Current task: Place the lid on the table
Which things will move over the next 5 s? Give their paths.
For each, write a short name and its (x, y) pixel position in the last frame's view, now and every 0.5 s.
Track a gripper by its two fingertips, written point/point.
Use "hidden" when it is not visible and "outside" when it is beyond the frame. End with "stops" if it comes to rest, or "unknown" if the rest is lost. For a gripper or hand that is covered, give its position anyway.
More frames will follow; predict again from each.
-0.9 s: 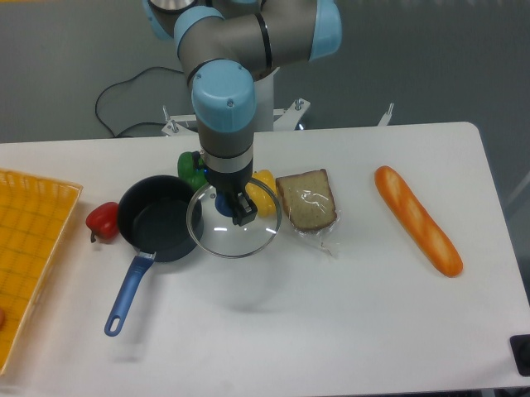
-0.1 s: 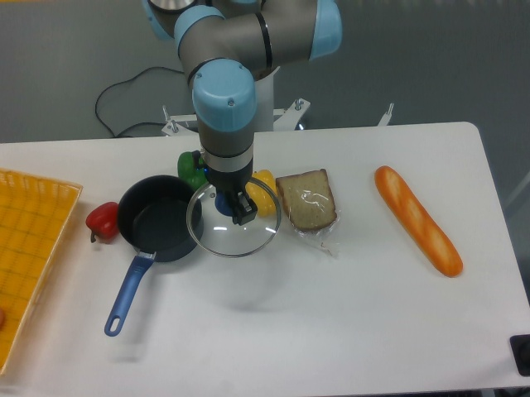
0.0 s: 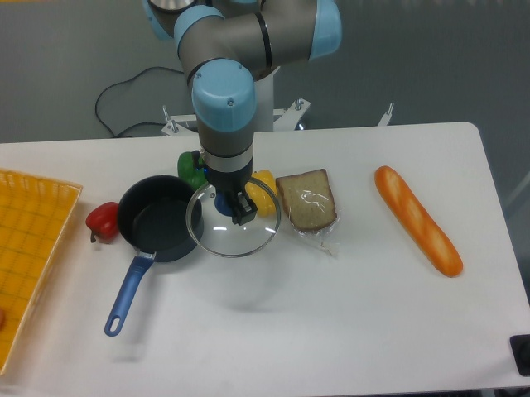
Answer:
glass lid with blue knob: (234, 217) (231, 217) (235, 220) (248, 236) (261, 252) (273, 268) (276, 277) (272, 285) (266, 291) (261, 295) (257, 295)
gripper: (237, 219)/(223, 196) (235, 219)/(222, 196) (239, 221)/(225, 199) (255, 241)/(241, 218) (271, 254)/(256, 232) (281, 271)/(265, 249) (284, 281)/(269, 260) (279, 285)/(263, 264) (274, 294)/(257, 274) (267, 299)/(250, 279) (264, 299)/(246, 279)

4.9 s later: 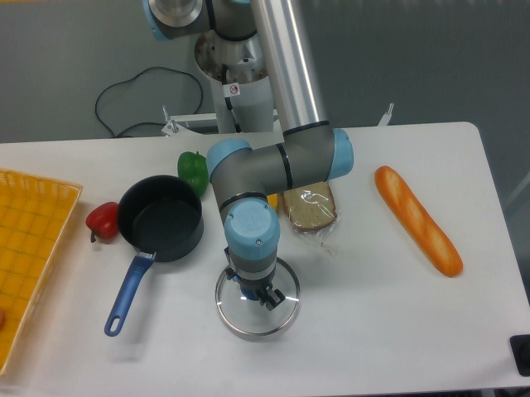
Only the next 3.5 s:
gripper: (264, 299)/(246, 279) (263, 300)/(245, 279) (260, 300)/(243, 279) (260, 301)/(242, 279) (260, 301)/(242, 279) (261, 302)/(242, 279) (261, 304)/(238, 277) (263, 307)/(236, 274)

